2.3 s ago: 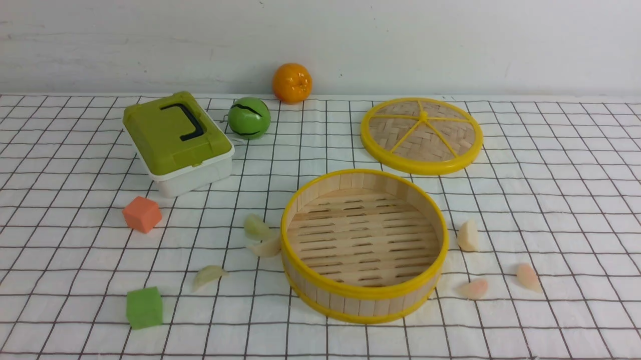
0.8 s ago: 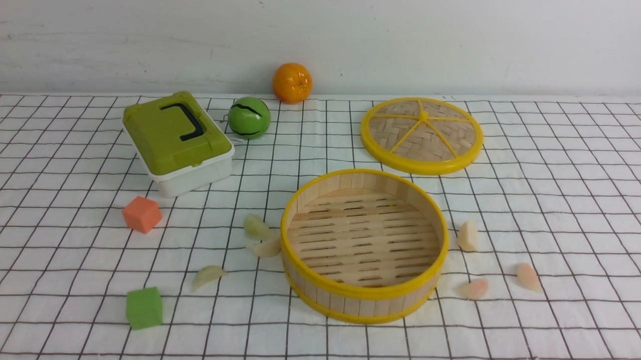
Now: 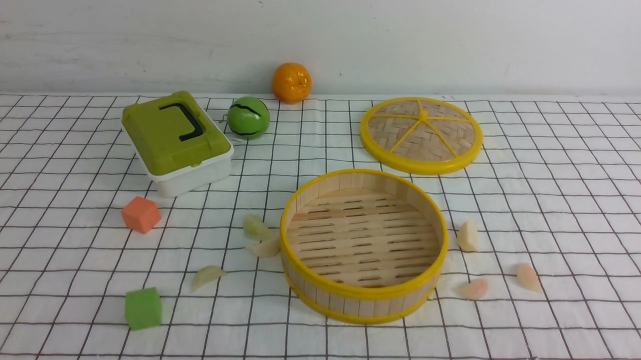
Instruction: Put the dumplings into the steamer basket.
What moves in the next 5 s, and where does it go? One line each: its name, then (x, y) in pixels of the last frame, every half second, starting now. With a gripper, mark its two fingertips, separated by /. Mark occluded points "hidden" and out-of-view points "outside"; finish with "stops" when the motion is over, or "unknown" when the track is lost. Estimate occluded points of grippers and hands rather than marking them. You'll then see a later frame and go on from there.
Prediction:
pale green dumpling: (257, 228) (257, 228) (257, 228) (257, 228) hidden hidden hidden hidden (248, 235) stops
robot's left gripper: outside outside (32, 271)/(55, 256) (150, 270)/(168, 261) (226, 235)/(226, 235) (251, 236)/(269, 245) (262, 241)/(270, 246) (249, 240)/(249, 240) (259, 224)/(274, 231) (262, 241)/(273, 247) (262, 231)/(262, 231)
robot's right gripper: outside outside outside (578, 309)/(580, 308) (571, 306)/(573, 306) stops

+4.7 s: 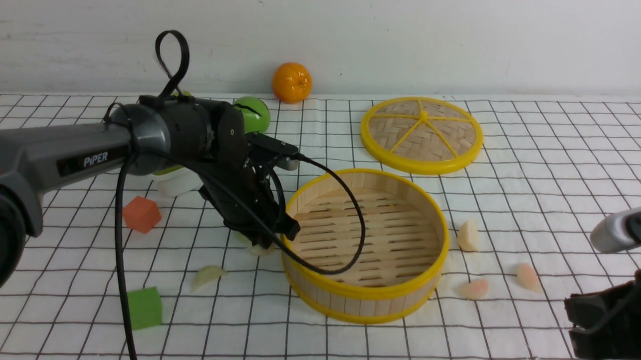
pale green dumpling: (245, 234) (245, 231) (245, 230) (243, 211) (240, 188) (267, 193) (301, 206) (335, 218) stops
robot's left gripper: (265, 240)/(270, 242) (262, 217)/(262, 217) (237, 202)/(257, 202) (239, 226)/(257, 224) (228, 193)/(245, 194) (326, 197)/(344, 196) (328, 216)/(345, 215) (323, 205)/(353, 203) (214, 142)/(245, 150) (208, 248)/(231, 257) (215, 268)/(223, 274)
robot's right gripper: (569, 309)/(573, 307) (569, 309)/(574, 307) (568, 309)/(574, 307) (568, 309)/(575, 306) (568, 310)/(575, 307) (565, 310)/(573, 307) (563, 310)/(571, 308) (562, 310)/(571, 308) (562, 310)/(572, 307) (562, 316)/(572, 312) (562, 321)/(573, 317)

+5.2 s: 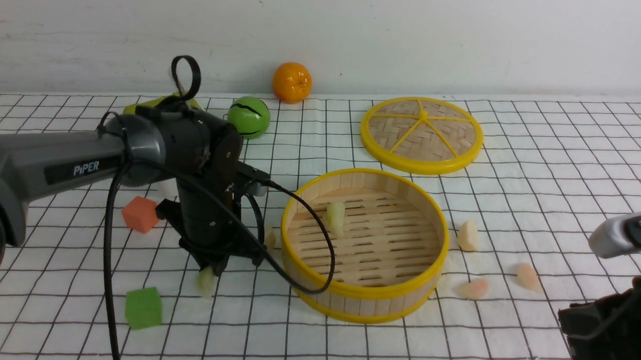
pale green dumpling: (206, 281) (322, 240) (340, 257) (340, 257) (338, 257) (349, 253) (377, 220) (372, 231) stops
robot's left gripper: (214, 265)/(221, 269) (307, 170)/(307, 170) (364, 199)/(364, 199) (365, 214)/(380, 220) (340, 245)/(359, 255) (356, 246)/(368, 251) (379, 212)/(391, 213) (369, 220)/(385, 221) (369, 205)/(387, 205) (281, 113)/(301, 117) (226, 222)/(247, 224)

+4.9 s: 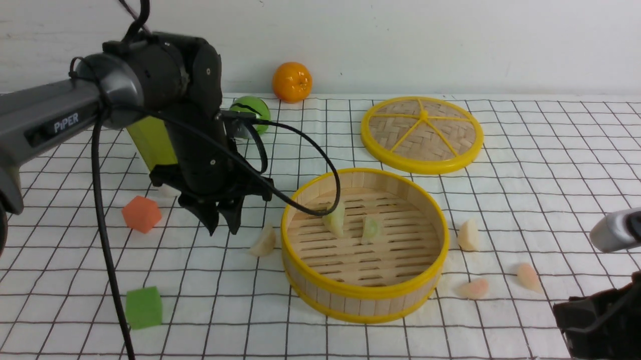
white dumpling: (264, 243) (262, 243) (260, 243) (258, 241) (257, 241) (256, 242) (321, 221) (403, 195) (404, 210) (393, 228) (394, 228)
robot's left gripper: (217, 221)/(236, 224) (244, 234)/(267, 236) (257, 236)/(275, 236) (262, 228)/(262, 228) (256, 219)/(261, 219) (250, 239)/(270, 240) (244, 198)/(260, 199) (402, 183)/(420, 183) (404, 202)/(421, 203) (391, 221)/(413, 223) (373, 136)/(402, 140)

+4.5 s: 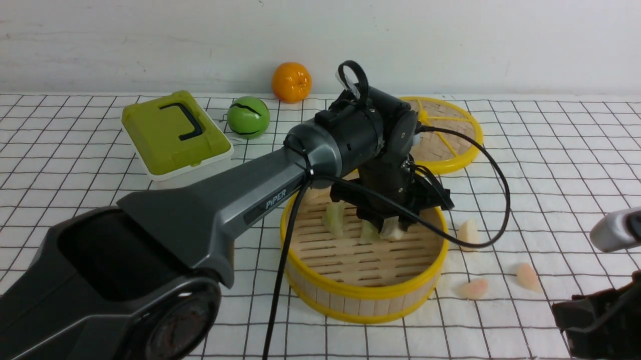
white dumpling: (468, 236) (468, 236) (468, 236) (469, 237) (471, 237) (476, 240) (423, 210) (374, 228) (338, 251) stops
robot's left gripper: (391, 221)/(413, 223) (373, 136)/(402, 140) outside (59, 189)/(59, 189) (40, 266)/(40, 266) (20, 286)/(20, 286) outside (15, 302)/(15, 302) (19, 297)/(19, 297) (19, 297)/(19, 297) (28, 298)/(28, 298)
robot's right gripper: (556, 314)/(575, 308) (554, 314)/(575, 308) (538, 316)/(561, 312) (464, 224)/(503, 220) (459, 234)/(493, 235) (461, 236)/(481, 237) (435, 181)/(457, 182) (319, 255)/(340, 255) (319, 249)/(348, 250) (351, 204)/(392, 202) (501, 232)/(542, 232)

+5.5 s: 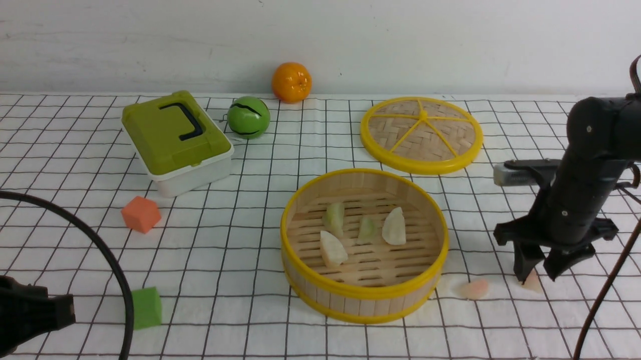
pink dumpling: (530, 278) hidden (533, 278) (536, 281) (443, 211) (361, 256) (362, 252) stops
robot's right gripper: (517, 274)/(547, 272) (524, 290)/(545, 289) (516, 271)/(546, 270) (521, 280)/(538, 280) (432, 208)/(448, 209) (345, 257)/(360, 255) (348, 248)/(363, 247) (334, 227)/(376, 227) (482, 230)/(526, 228) (455, 264)/(487, 273) (464, 281)/(485, 286)

